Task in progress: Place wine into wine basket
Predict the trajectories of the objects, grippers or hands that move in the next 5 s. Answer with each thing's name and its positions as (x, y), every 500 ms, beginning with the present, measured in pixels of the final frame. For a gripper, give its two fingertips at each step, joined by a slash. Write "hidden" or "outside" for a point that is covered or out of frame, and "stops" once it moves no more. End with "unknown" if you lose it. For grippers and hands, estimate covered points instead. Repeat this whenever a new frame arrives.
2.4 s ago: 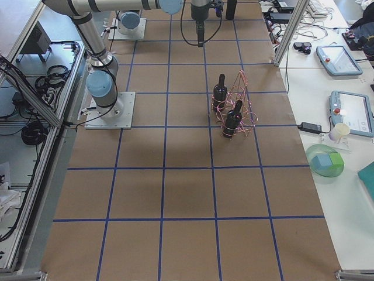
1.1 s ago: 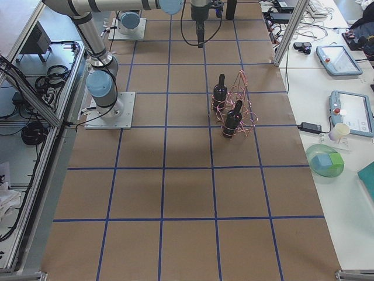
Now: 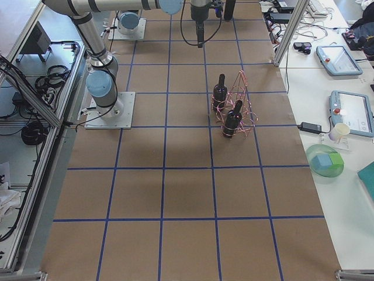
dark wine bottle: (230, 5) (223, 13) (215, 20) (210, 29) (206, 39) (204, 43) (205, 44) stops
robot's left gripper: outside outside outside/(223, 2) (214, 10)/(214, 12) (211, 18)/(211, 20) (209, 24)/(209, 27) (209, 25)/(209, 28) (211, 26)/(211, 29) stops

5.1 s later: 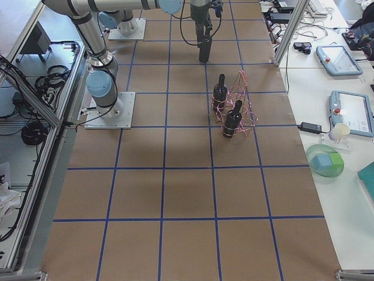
robot's left gripper: (211, 28)/(211, 31) (210, 29)/(210, 32) (210, 28)/(210, 32) (210, 22)/(210, 30) (207, 5)/(208, 12) outside outside stops
robot's right gripper: (199, 36)/(200, 48) (199, 36)/(200, 48) (199, 37)/(200, 48) (199, 37)/(200, 48) (198, 37)/(199, 48) (200, 37)/(203, 48) (208, 27)/(211, 37) (207, 19)/(208, 29) (204, 21)/(205, 30) (206, 24)/(206, 33) (205, 30)/(205, 38)

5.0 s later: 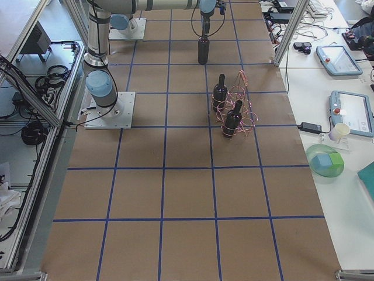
dark wine bottle: (203, 48) (203, 48) (203, 48) (203, 48) (204, 47) (207, 46) (202, 50) (197, 55) (200, 65) (205, 76) (214, 84)
robot's right gripper: (205, 29)/(205, 38) (204, 31)/(205, 39) (204, 31)/(205, 38) (204, 34)/(204, 37) (203, 33)/(203, 37) (206, 31)/(207, 35) (205, 32)/(207, 36) (197, 34)/(199, 38) (189, 43)/(192, 46) (198, 57)/(201, 61) (212, 64)/(216, 68)

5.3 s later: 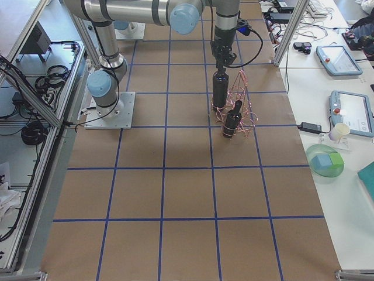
dark wine bottle: (220, 87) (223, 90) (226, 92) (228, 94) (228, 96) (228, 98) (228, 100) (227, 102) (227, 104) (226, 106) (225, 107)
robot's right gripper: (218, 68)/(223, 71) (225, 72)/(229, 76) (227, 75)/(232, 79) (226, 77)/(230, 81) (226, 80)/(230, 84) (228, 83)/(233, 87) (228, 86)/(233, 90) (228, 89)/(232, 93) (228, 91)/(232, 94) (227, 91)/(232, 95) (224, 85)/(232, 92)

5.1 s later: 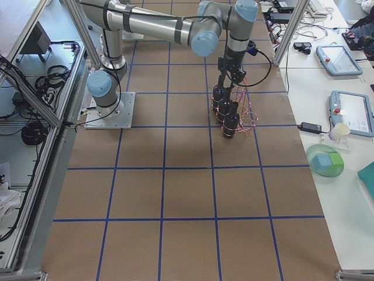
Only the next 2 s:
robot's right gripper: (223, 81)/(231, 88) (215, 61)/(220, 71) (210, 43)/(211, 55) (207, 33)/(205, 45) (203, 32)/(202, 45)

